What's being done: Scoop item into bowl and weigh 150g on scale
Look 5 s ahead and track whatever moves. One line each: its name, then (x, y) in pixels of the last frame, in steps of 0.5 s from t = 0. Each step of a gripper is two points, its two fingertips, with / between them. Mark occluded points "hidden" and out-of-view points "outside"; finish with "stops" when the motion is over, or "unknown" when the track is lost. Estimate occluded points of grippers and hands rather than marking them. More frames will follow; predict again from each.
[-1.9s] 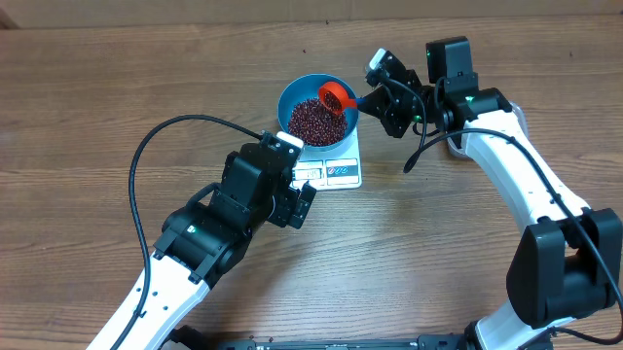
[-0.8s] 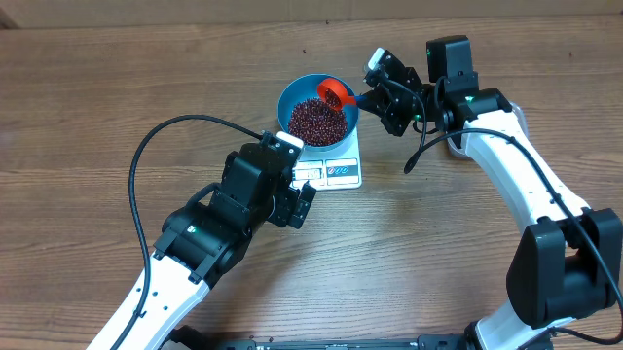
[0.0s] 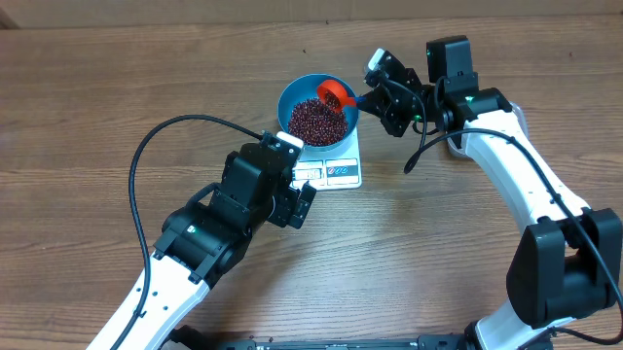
red scoop with blue handle: (345, 97) (342, 96) (393, 83) (464, 83) (502, 108) (505, 106) (497, 118) (489, 134) (485, 143) stops
robot's right gripper: (361, 102)/(361, 102) (355, 103)/(355, 103) (409, 82)/(409, 82) (507, 99)/(507, 99) (517, 118)/(517, 118) (508, 120)/(508, 120) (513, 118)/(513, 118) (487, 133)/(491, 135) (466, 136)/(508, 153) (481, 143)/(531, 153) (496, 142)/(552, 141)

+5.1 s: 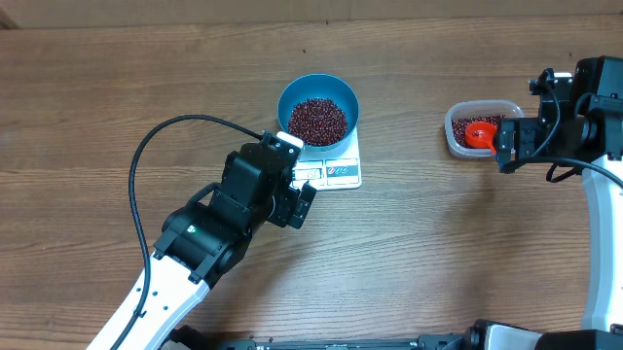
robot's left gripper: (256, 163)/(306, 186) (256, 163)/(306, 186) (256, 163)/(306, 186) (255, 166)/(304, 189) (267, 181)/(315, 191) (282, 187)/(329, 191) stops

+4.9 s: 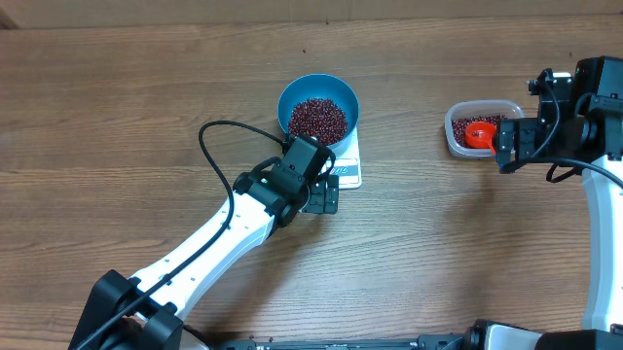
robot's left gripper: (283, 188)/(329, 191) (277, 174)/(326, 183) (239, 176)/(294, 186) (194, 194)/(249, 193) (180, 192)/(233, 194) (166, 198)/(219, 198) (171, 204)/(224, 206) stops
robot's right gripper: (495, 143)/(551, 141) (495, 143)/(551, 141) (495, 143)/(551, 141) (495, 143)/(551, 141) (495, 143)/(551, 141) (495, 143)/(551, 141) (495, 143)/(551, 141) (495, 143)/(551, 141) (495, 143)/(551, 141) (494, 143)/(550, 141) (501, 88)/(563, 85)

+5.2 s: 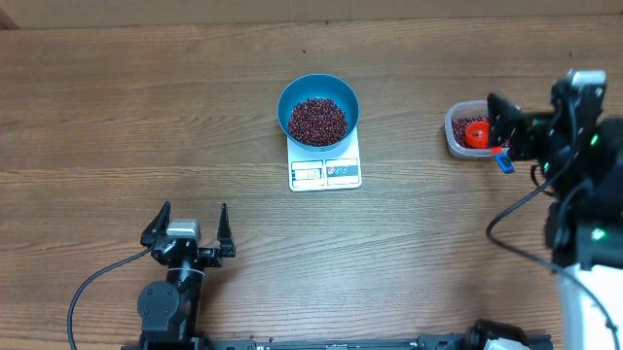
robot's right gripper: (491, 101)/(549, 98) (467, 159)/(522, 152) (455, 187)/(507, 181) (450, 199)/(500, 195) (451, 198)/(504, 191) stops

